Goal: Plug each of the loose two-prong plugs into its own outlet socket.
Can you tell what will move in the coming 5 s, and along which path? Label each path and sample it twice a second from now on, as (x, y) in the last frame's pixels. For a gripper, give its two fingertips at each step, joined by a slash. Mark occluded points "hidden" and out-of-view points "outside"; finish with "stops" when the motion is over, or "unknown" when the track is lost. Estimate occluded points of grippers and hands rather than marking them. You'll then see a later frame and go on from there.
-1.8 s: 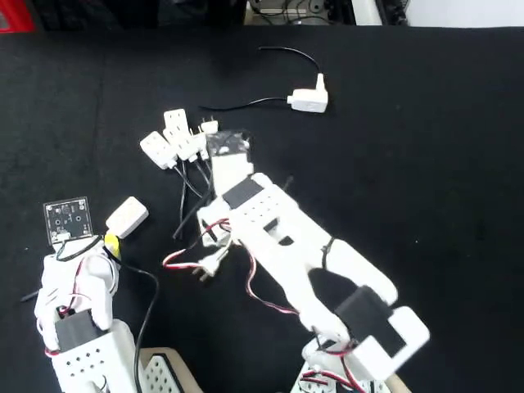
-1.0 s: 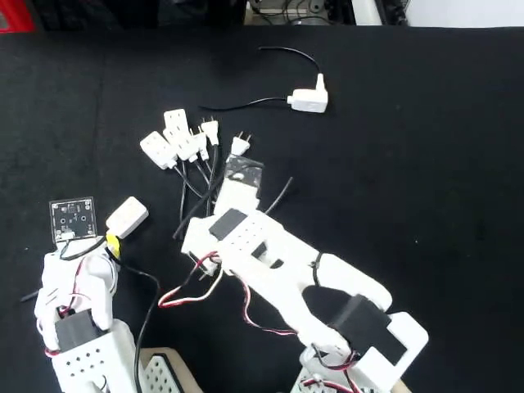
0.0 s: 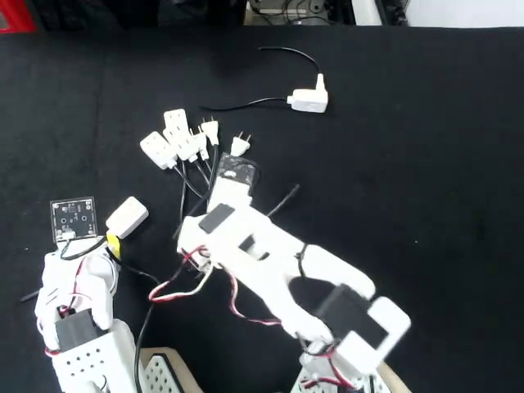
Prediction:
white two-prong plug with black cord: (240, 237) (237, 237) (237, 235) (228, 246) (226, 258) (224, 270) stops
white two-prong plug with black cord: (219, 180) (219, 180) (219, 180) (211, 173) stops
right gripper: (225, 240)/(240, 245) (229, 242)/(237, 244) (232, 232)/(240, 229) (220, 239)/(230, 229) (227, 244)/(239, 232) (233, 248)/(248, 234) (222, 257)/(239, 244) (216, 266)/(236, 255) (215, 271)/(235, 263) (215, 274)/(235, 267) (216, 276)/(233, 272)

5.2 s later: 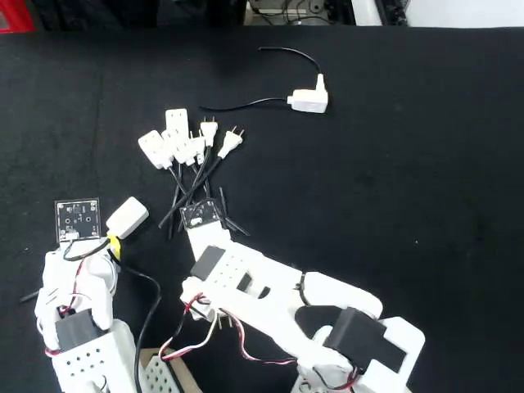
white two-prong plug with black cord: (225, 269) (222, 266) (203, 291) (192, 309) (192, 309) (192, 310) (196, 311) (202, 282) (190, 252) (191, 260) (191, 260)
right gripper: (219, 277)/(232, 273) (226, 254)/(236, 250) (238, 247)/(259, 240) (222, 259)/(250, 253) (187, 269)/(216, 267) (192, 273)/(217, 272) (202, 268)/(214, 266) (195, 242)/(211, 238) (177, 226)/(204, 218) (192, 241)/(216, 229) (191, 248)/(215, 236)

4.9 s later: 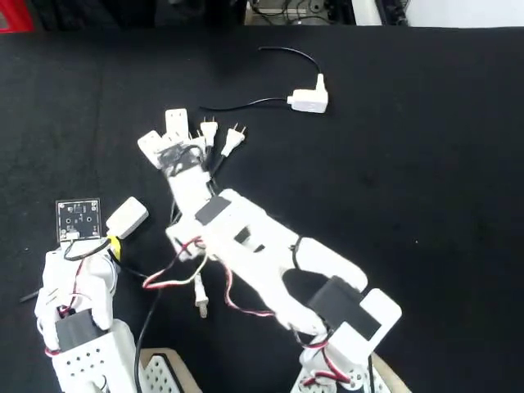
white two-prong plug with black cord: (191, 260) (191, 261) (202, 267) (212, 272) (217, 273) (222, 274) (228, 277) (232, 277) (233, 277) (233, 278) (234, 285)
right gripper: (191, 246)/(216, 233) (191, 260)/(213, 248) (193, 276)/(214, 264) (195, 289)/(215, 278) (198, 296)/(218, 284) (202, 302)/(221, 290) (206, 308)/(224, 294) (207, 302)/(226, 288) (210, 296)/(228, 282) (213, 299)/(230, 286) (218, 312)/(234, 300)

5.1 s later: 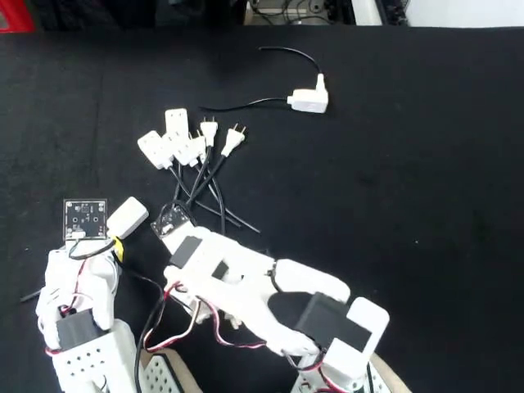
white two-prong plug with black cord: (234, 287) (233, 283) (230, 269) (231, 238) (240, 188) (240, 200) (232, 246) (221, 251) (171, 227) (125, 214) (110, 195)
left gripper: (115, 236)/(102, 234) (115, 236)/(102, 234) (118, 236)/(104, 234) (141, 235)/(123, 232) (186, 234)/(160, 226) (203, 236)/(171, 225) (188, 217)/(147, 215) (113, 214)/(76, 221) (35, 228)/(10, 246) (42, 235)/(21, 249) (48, 240)/(29, 252)
right gripper: (219, 315)/(234, 303) (216, 308)/(229, 298) (201, 288)/(213, 277) (191, 254)/(204, 244) (199, 216)/(217, 208) (202, 222)/(219, 213) (198, 244)/(211, 235) (190, 245)/(202, 236) (158, 230)/(168, 221) (138, 223)/(147, 213) (135, 211)/(145, 201)

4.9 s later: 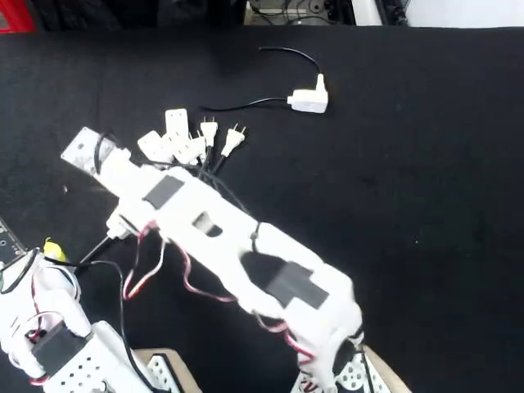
white two-prong plug with black cord: (112, 201) (100, 171) (109, 174) (109, 157) (120, 161) (129, 165) (136, 183) (136, 196) (135, 209) (123, 223) (106, 234)
left gripper: (47, 239)/(28, 251) (52, 245)/(34, 254) (56, 246)/(38, 255) stops
right gripper: (137, 214)/(146, 205) (130, 195)/(140, 185) (137, 196)/(147, 188) (137, 194)/(148, 186) (140, 198)/(151, 191) (147, 204)/(159, 196) (156, 208)/(166, 199) (157, 210)/(167, 201) (158, 212)/(168, 202) (152, 215)/(162, 205) (144, 218)/(153, 208)

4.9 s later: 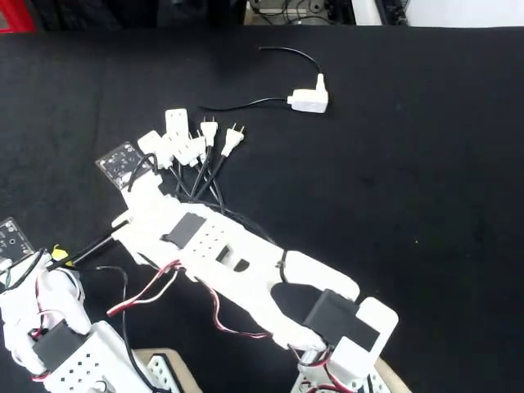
white two-prong plug with black cord: (106, 235) (103, 233) (126, 212) (123, 200) (120, 188) (120, 185) (114, 176) (108, 172) stops
right gripper: (145, 218)/(154, 208) (142, 219)/(151, 210) (147, 217)/(156, 207) (148, 212)/(157, 203) (149, 208)/(159, 198) (151, 205)/(161, 195) (145, 197)/(155, 188) (143, 196)/(153, 186) (142, 195)/(152, 185) (144, 196)/(154, 186) (146, 198)/(156, 188)

